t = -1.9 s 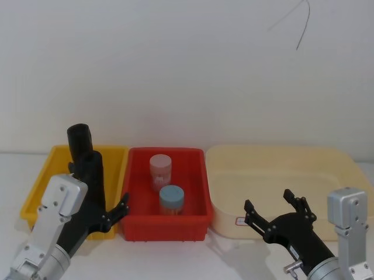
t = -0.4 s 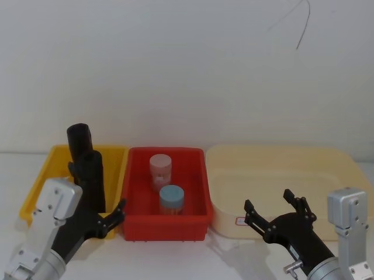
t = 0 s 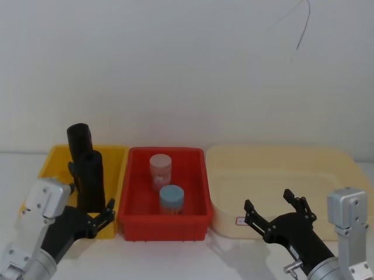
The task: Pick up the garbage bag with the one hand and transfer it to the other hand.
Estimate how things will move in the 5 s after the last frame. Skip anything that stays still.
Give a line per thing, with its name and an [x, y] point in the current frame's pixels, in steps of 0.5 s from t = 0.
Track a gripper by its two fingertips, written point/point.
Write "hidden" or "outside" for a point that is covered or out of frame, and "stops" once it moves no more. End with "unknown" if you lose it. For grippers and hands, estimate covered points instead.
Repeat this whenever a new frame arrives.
black garbage bag roll: [91, 185] [91, 185] [91, 185] [92, 184] [92, 183] [94, 167] [120, 141] [169, 147] [205, 155] [219, 160] [224, 161]
robot's left gripper: [73, 185]/[112, 201] [64, 183]/[102, 196] [69, 171]/[105, 183] [84, 158]/[112, 167] [93, 154]/[108, 159] [96, 135]/[109, 140] [127, 109]/[139, 115] [179, 113]/[190, 120] [219, 127]/[229, 134] [234, 131]/[243, 139] [238, 132]/[248, 140]
robot's right gripper: [245, 206]/[283, 194] [245, 206]/[283, 194] [245, 206]/[283, 194] [245, 206]/[283, 194] [245, 206]/[283, 194] [245, 206]/[283, 194] [245, 206]/[283, 194] [245, 206]/[283, 194] [245, 206]/[282, 194] [232, 205]/[269, 192] [217, 207]/[252, 193]

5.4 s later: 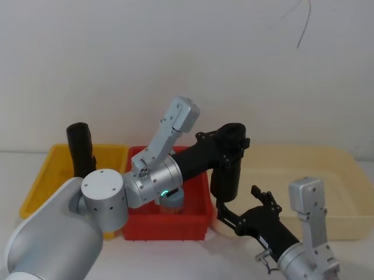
black garbage bag roll: [228, 162] [228, 162] [228, 162] [228, 162] [233, 160] [240, 157] [276, 153] [316, 183] [320, 184] stops
robot's left gripper: [239, 132]/[249, 140] [240, 132]/[249, 141] [240, 133]/[249, 141] [240, 133]/[249, 141] [240, 132]/[249, 141] [235, 127]/[256, 146] [232, 126]/[258, 148] [232, 126]/[258, 148] [230, 126]/[257, 149] [211, 120]/[239, 142] [178, 104]/[209, 124]
robot's right gripper: [217, 203]/[251, 191] [217, 193]/[250, 181] [208, 186]/[241, 174] [207, 180]/[233, 170] [213, 174]/[231, 168] [221, 171]/[239, 165] [255, 164]/[273, 160] [305, 157]/[331, 154] [328, 137]/[368, 133] [303, 114]/[343, 105] [258, 127]/[294, 114]

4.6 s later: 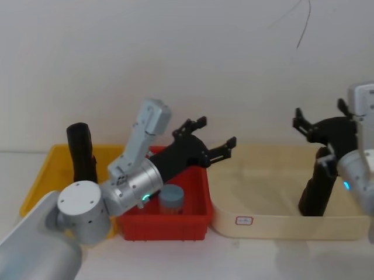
toothpick jar with blue lid: [172, 202] [172, 202] [172, 202] [172, 202] [172, 202] [172, 202] [172, 202] [172, 202] [172, 202] [172, 202] [177, 196]
robot's left gripper: [206, 118]/[235, 139] [173, 102]/[204, 123] [159, 101]/[191, 121] [156, 102]/[188, 122] stops
robot's right gripper: [296, 114]/[335, 104] [251, 132]/[287, 118] [215, 166]/[247, 147] [195, 190]/[226, 169] [180, 199]/[210, 179] [165, 200]/[193, 180] [162, 196]/[190, 177] [158, 198]/[185, 179] [156, 200]/[182, 182] [156, 205]/[182, 186] [160, 203]/[178, 189]

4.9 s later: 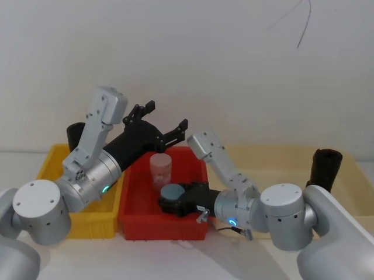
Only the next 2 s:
toothpick jar with blue lid: [172, 201] [198, 178] [223, 155] [248, 132] [246, 164]
robot's right gripper: [159, 204]/[178, 189] [167, 188]/[186, 177] [201, 137]/[221, 129] [237, 128]/[258, 120] [237, 154]/[268, 141]

